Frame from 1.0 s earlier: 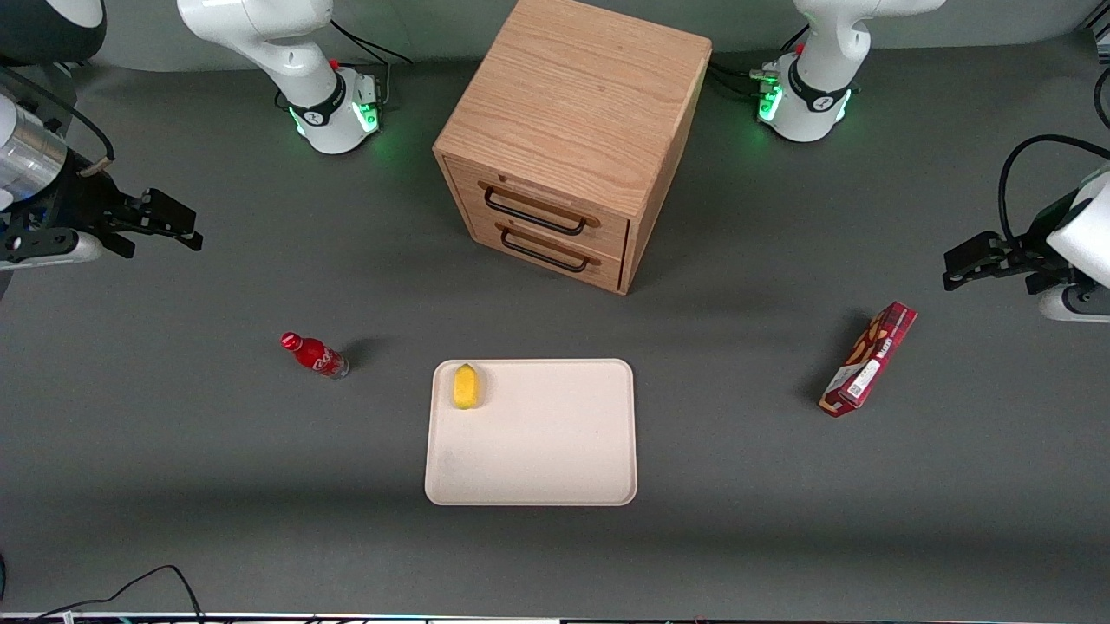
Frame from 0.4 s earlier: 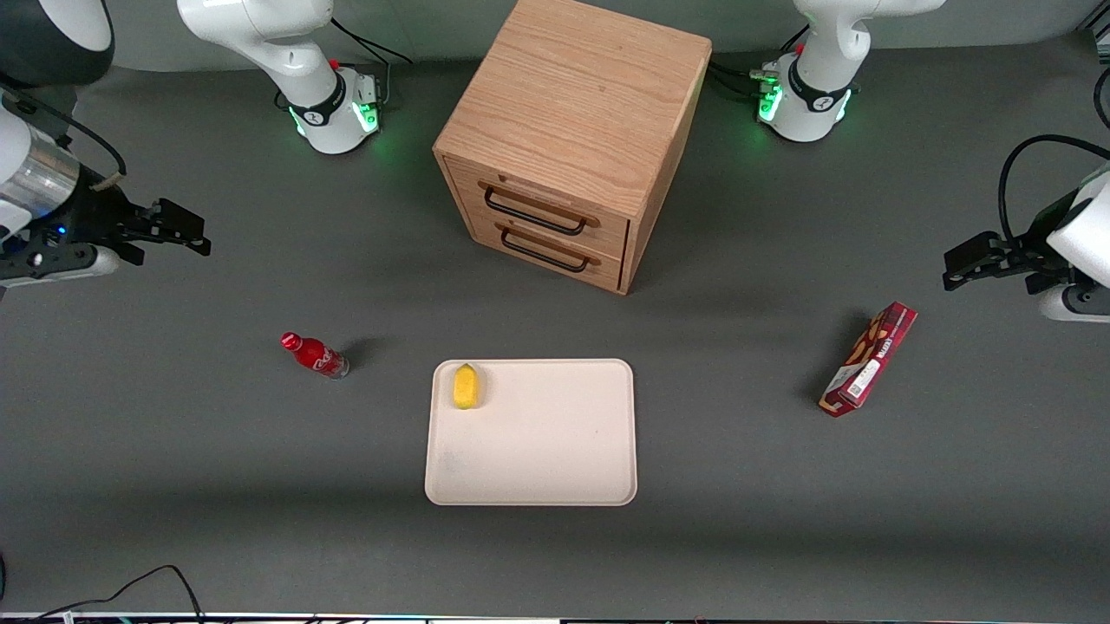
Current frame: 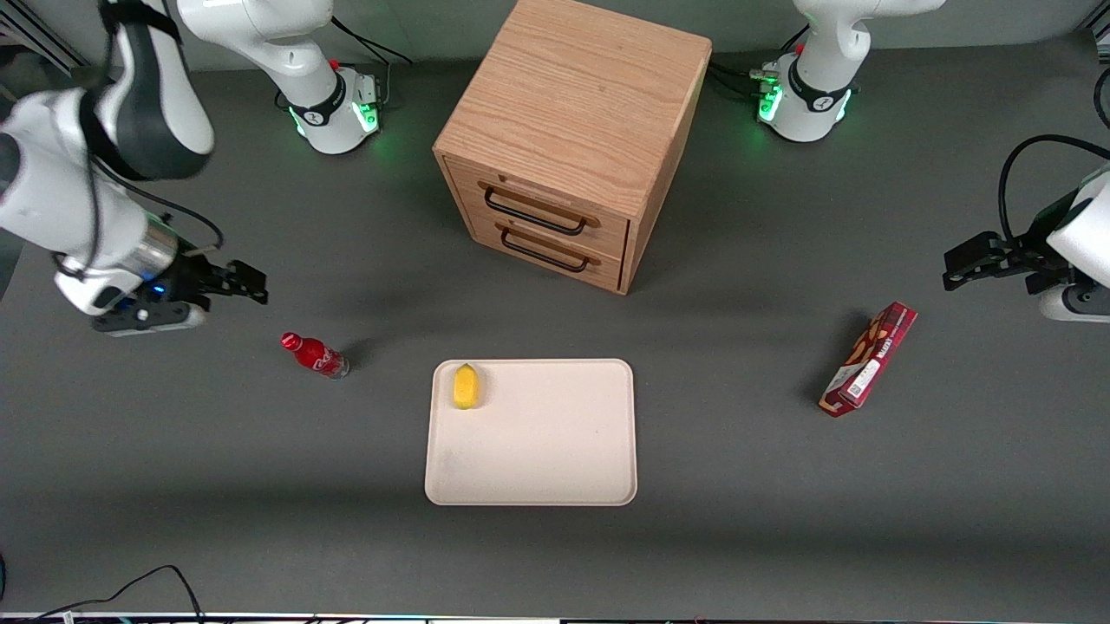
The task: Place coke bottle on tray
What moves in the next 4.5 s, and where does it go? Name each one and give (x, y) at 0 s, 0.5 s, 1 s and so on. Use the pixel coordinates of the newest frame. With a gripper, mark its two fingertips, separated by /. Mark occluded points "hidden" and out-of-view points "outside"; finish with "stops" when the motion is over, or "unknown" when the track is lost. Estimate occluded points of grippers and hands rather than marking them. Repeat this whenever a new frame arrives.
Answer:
red coke bottle: (316, 355) (316, 355) (316, 355) (283, 335) (264, 325) (312, 372) (361, 418) (444, 460) stops
gripper: (212, 307)/(265, 300) (263, 343)/(312, 336) (275, 348)/(312, 343) (283, 344)/(299, 341) (189, 294)/(209, 292) (146, 290)/(169, 287) (323, 410)/(343, 412) (419, 449)/(436, 453) (415, 454)/(441, 459) (361, 420)/(416, 431)

